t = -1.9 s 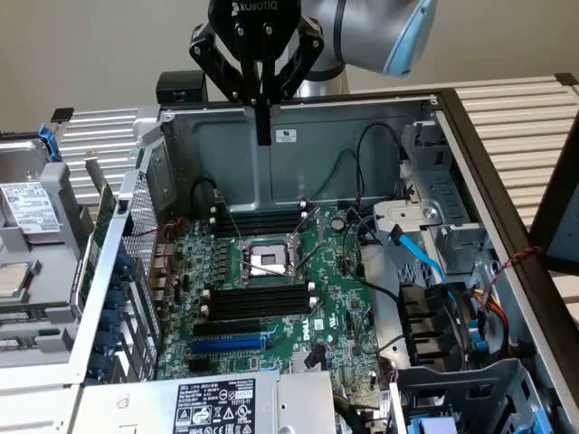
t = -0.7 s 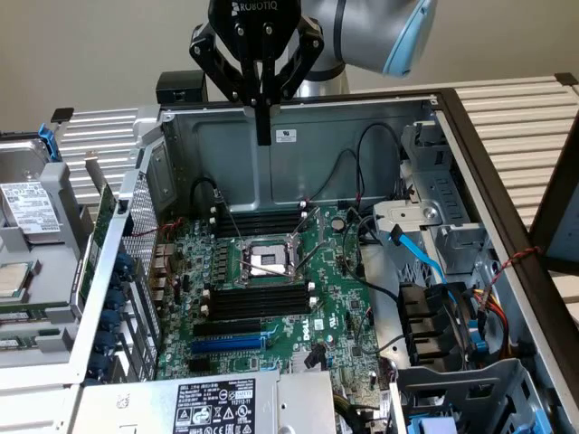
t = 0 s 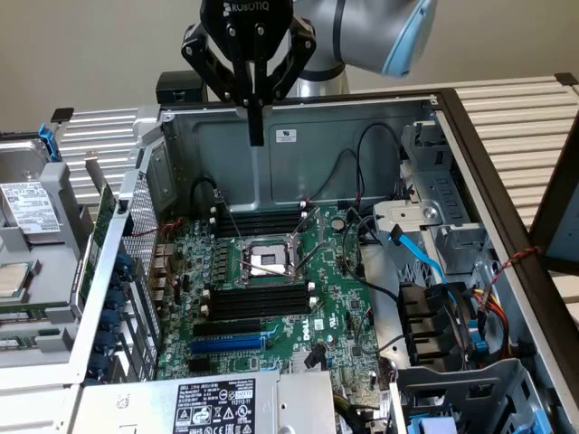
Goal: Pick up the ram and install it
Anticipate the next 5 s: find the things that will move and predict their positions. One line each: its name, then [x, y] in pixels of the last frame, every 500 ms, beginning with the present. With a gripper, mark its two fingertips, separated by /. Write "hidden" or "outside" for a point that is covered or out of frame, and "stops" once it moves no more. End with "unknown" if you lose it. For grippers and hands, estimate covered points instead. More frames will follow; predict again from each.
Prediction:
black Robotiq gripper: [253, 146]/[261, 146] [242, 147]/[249, 147] [230, 148]/[237, 147] [215, 149]/[222, 149] [201, 150]/[208, 150] [186, 151]/[194, 151] [171, 152]/[179, 152] [156, 153]/[164, 152] [139, 154]/[147, 154] [119, 156]/[126, 155] [98, 158]/[105, 157]

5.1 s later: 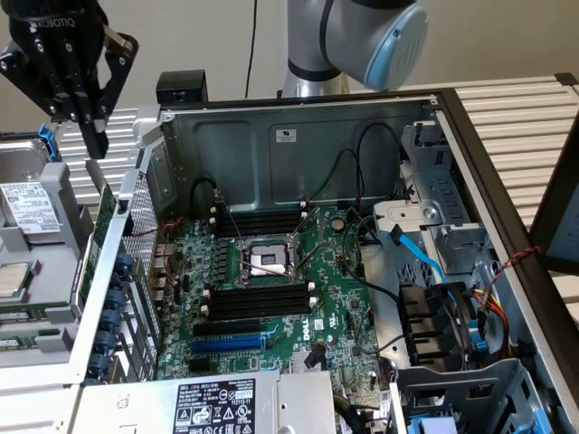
black Robotiq gripper: [94, 158]/[101, 157] [73, 161]/[80, 160] [52, 163]/[59, 162] [32, 165]/[39, 165] [11, 169]/[18, 168] outside outside outside outside outside outside

